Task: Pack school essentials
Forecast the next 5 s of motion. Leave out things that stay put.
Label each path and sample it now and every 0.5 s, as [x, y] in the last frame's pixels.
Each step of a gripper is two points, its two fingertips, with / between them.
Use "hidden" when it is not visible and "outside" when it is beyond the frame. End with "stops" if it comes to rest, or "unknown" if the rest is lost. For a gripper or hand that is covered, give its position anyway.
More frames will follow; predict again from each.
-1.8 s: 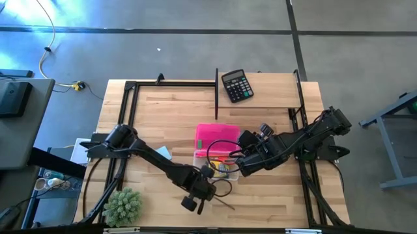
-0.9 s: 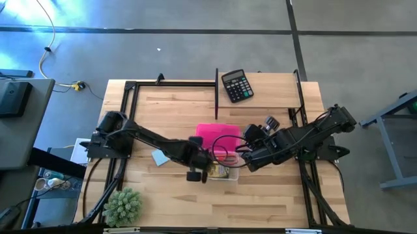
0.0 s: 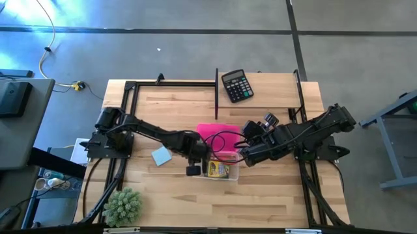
robot's left gripper: [199, 156]/[199, 157] [200, 154]/[199, 159] [200, 152]/[200, 158] [192, 150]/[192, 156] [189, 149]/[189, 155] [188, 150]/[189, 156] stops
robot's right gripper: [246, 132]/[249, 128] [246, 130]/[249, 126] [259, 118]/[263, 114] [261, 133]/[263, 129] [255, 141]/[257, 137] [250, 140]/[251, 135] [255, 136]/[256, 132] [252, 139]/[252, 135] [255, 139]/[256, 135] [260, 137]/[260, 133] [260, 133]/[261, 130]

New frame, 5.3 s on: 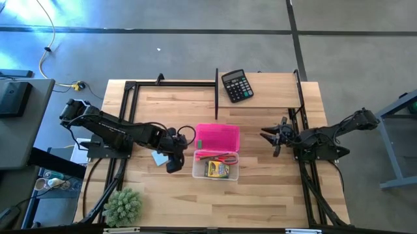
robot's left gripper: [181, 151]/[182, 157] [174, 148]/[175, 154] [164, 153]/[166, 158] [157, 148]/[159, 153] [156, 144]/[160, 152] [155, 147]/[162, 161] [158, 148]/[164, 161] [158, 149]/[165, 162] [157, 151]/[163, 165] stops

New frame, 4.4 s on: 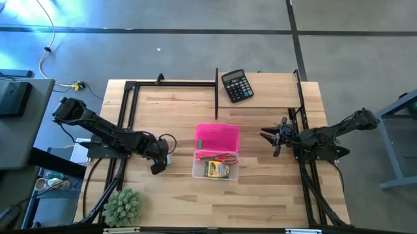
light blue sticky note pad: [162, 157] [162, 157] [162, 157] [171, 155] [185, 157] [200, 163] [207, 165] [206, 168] stops
robot's left gripper: [157, 153]/[162, 167] [158, 153]/[162, 166] [159, 155]/[162, 164] [168, 154]/[169, 161] [187, 154]/[186, 161] [201, 162]/[200, 169] [203, 161]/[203, 170] [202, 156]/[202, 170] [201, 153]/[200, 168] [194, 148]/[192, 164] [190, 133]/[191, 147]

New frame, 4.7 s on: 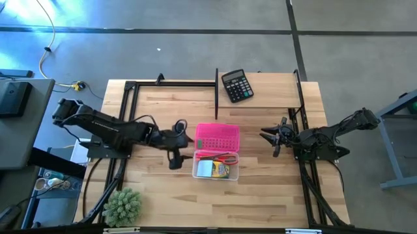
robot's left gripper: [194, 142]/[193, 157] [188, 128]/[190, 140] [187, 125]/[190, 135] [190, 126]/[194, 135] stops
robot's right gripper: [260, 133]/[261, 130] [260, 133]/[261, 130] [260, 133]/[261, 130] [261, 129]/[262, 126] [264, 123]/[265, 120] [270, 118]/[271, 115] [263, 122]/[264, 119] [248, 129]/[252, 126] [236, 129]/[242, 127] [233, 133]/[239, 131] [235, 132]/[237, 131]

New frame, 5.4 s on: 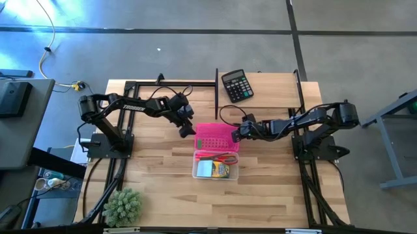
brown pencil: [214, 156] [219, 159] [220, 161] stops
light blue sticky note pad: [205, 168] [213, 173] [215, 175] [218, 177] [219, 176] [222, 175] stops
yellow crayon box: [217, 169] [225, 172] [227, 173] [230, 172] [230, 171] [232, 169] stops
red-handled scissors: [223, 159] [230, 161] stops
robot's left gripper: [192, 126]/[195, 134] [189, 126]/[192, 135] [191, 131]/[192, 139] [192, 131]/[194, 138] [197, 136]/[197, 144] [199, 140]/[198, 148] [201, 140]/[200, 148] stops
robot's right gripper: [235, 131]/[237, 131] [236, 130]/[237, 130] [233, 128]/[234, 128] [231, 127]/[231, 127] [228, 125]/[228, 125] [227, 123]/[227, 123] [225, 124]/[228, 122] [224, 127]/[228, 124] [231, 145]/[233, 141] [240, 176]/[242, 171] [241, 183]/[244, 178]

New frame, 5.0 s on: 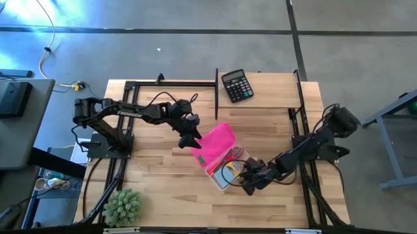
robot's left gripper: [202, 140]/[201, 148] [204, 145]/[202, 154] [209, 150]/[204, 160] [209, 150]/[206, 161] [207, 151]/[204, 161] [201, 144]/[200, 155] [198, 144]/[199, 155] [200, 154]/[198, 168] [200, 161]/[197, 175] [200, 157]/[200, 171] [198, 149]/[199, 163]
robot's right gripper: [241, 183]/[244, 178] [237, 179]/[241, 174] [233, 173]/[237, 168] [229, 167]/[233, 163] [230, 177]/[233, 173] [223, 158]/[226, 153] [226, 160]/[229, 155] [228, 148]/[232, 143] [237, 140]/[242, 136] [238, 143]/[243, 140] [239, 152]/[244, 150]

